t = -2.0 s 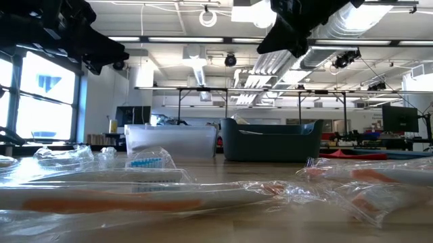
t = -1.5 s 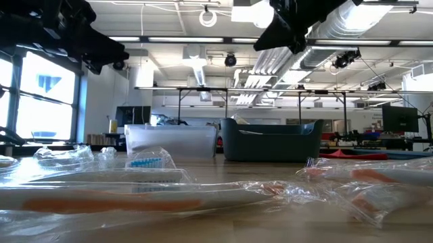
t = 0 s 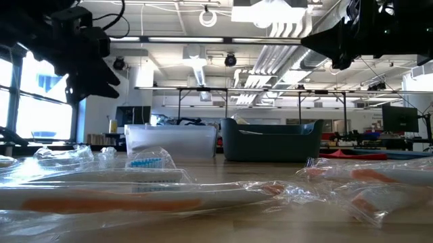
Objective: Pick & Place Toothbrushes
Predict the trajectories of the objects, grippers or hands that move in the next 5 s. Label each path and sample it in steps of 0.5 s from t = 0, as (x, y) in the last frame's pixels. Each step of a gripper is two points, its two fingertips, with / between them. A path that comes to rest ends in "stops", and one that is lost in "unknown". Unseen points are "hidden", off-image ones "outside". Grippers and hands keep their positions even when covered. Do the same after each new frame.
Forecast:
wrapped green toothbrush: hidden hidden hidden hidden hidden hidden hidden hidden (37, 79) (80, 86) (129, 83)
robot's left gripper: (119, 95)/(120, 83) (38, 95)/(45, 89) outside outside outside outside outside outside (53, 75)/(53, 73) (123, 62)/(124, 61) (161, 50)/(161, 48)

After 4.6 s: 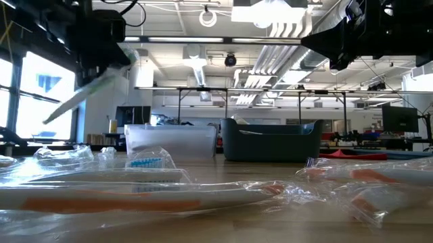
wrapped green toothbrush: (91, 88) (138, 82) (185, 76) (213, 66) (220, 63) stops
robot's left gripper: (130, 67)/(130, 65) (168, 46)/(168, 45) (192, 44)/(192, 42) (216, 30)/(216, 29) (219, 29)/(219, 28) (220, 30)/(220, 29) (220, 31)/(220, 30) (220, 32)/(219, 31) (219, 33)/(219, 32) (219, 40)/(219, 32) (219, 41)/(219, 32)
robot's right gripper: (301, 41)/(301, 41) (301, 40)/(301, 40) (300, 36)/(300, 36) (292, 36)/(292, 37) (283, 40)/(279, 47) (243, 49)/(241, 59) (217, 59)/(215, 70) (215, 64)/(214, 67) stops

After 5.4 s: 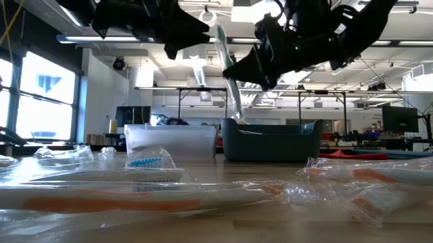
wrapped green toothbrush: (229, 71) (260, 90) (262, 105) (264, 121) hidden hidden hidden hidden hidden hidden hidden
robot's left gripper: (210, 38)/(210, 29) (204, 37)/(203, 27) (204, 38)/(203, 28) (203, 40)/(202, 31) (202, 42)/(201, 33) (203, 42)/(201, 33) (204, 39)/(203, 30) (188, 46)/(188, 43) (161, 43)/(160, 42) (149, 58)/(148, 57) (145, 66)/(145, 66)
robot's right gripper: (223, 74)/(224, 75) (256, 93)/(256, 93) (266, 106)/(266, 106) (271, 133)/(271, 133) (268, 126)/(270, 127) (260, 77)/(261, 80) (253, 63)/(253, 66) (246, 43)/(246, 47) (263, 24)/(262, 28) (275, 28)/(274, 32) (275, 32)/(274, 37)

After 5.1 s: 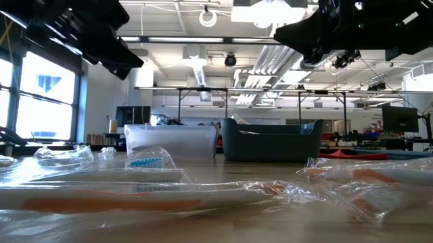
wrapped purple toothbrush: (62, 158) (62, 158) (62, 158) (62, 158) (62, 158) (62, 158) (62, 158) (62, 158) (62, 158) (66, 158) (83, 144)
robot's left gripper: (143, 64)/(143, 64) (115, 80)/(115, 80) (94, 91)/(94, 91) (70, 128)/(70, 128) (51, 135)/(51, 135) (62, 135)/(55, 135) (64, 135)/(47, 136) (64, 142)/(47, 144) (56, 160)/(38, 165) (41, 164)/(32, 166) (22, 166)/(21, 166)

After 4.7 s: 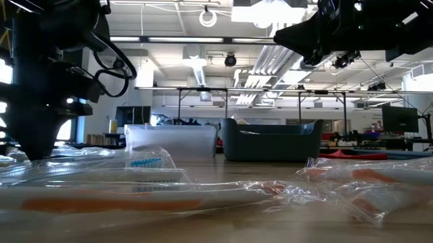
wrapped purple toothbrush: (69, 157) (92, 134) (115, 112) (159, 99) (177, 95) (181, 111) (178, 131) (173, 145) (173, 148) stops
robot's left gripper: (36, 165)/(32, 166) (32, 162)/(31, 162) (86, 120)/(85, 120) (138, 107)/(138, 107) (170, 100)/(170, 100) (173, 115)/(173, 114) (162, 138)/(162, 138) (159, 140)/(161, 139) (158, 140)/(161, 139) (167, 124)/(171, 123) (178, 110)/(183, 107)
robot's right gripper: (275, 35)/(274, 39) (275, 35)/(274, 39) (275, 35)/(274, 39) (275, 35)/(274, 39) (275, 35)/(274, 39) (275, 35)/(274, 39) (275, 36)/(274, 40) (275, 36)/(274, 40) (275, 36)/(274, 40) (274, 40)/(273, 44) (274, 43)/(273, 47)

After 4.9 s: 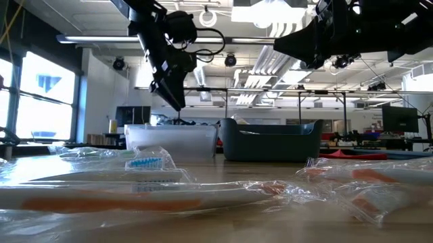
robot's left gripper: (178, 110)/(183, 107) (178, 110)/(183, 107) (178, 110)/(183, 107) (181, 109)/(184, 106) (168, 105)/(169, 102) (146, 89)/(143, 84) (118, 83)/(109, 76) (125, 77)/(117, 69) (131, 68)/(126, 57) (107, 46)/(88, 28) (20, 101)/outside

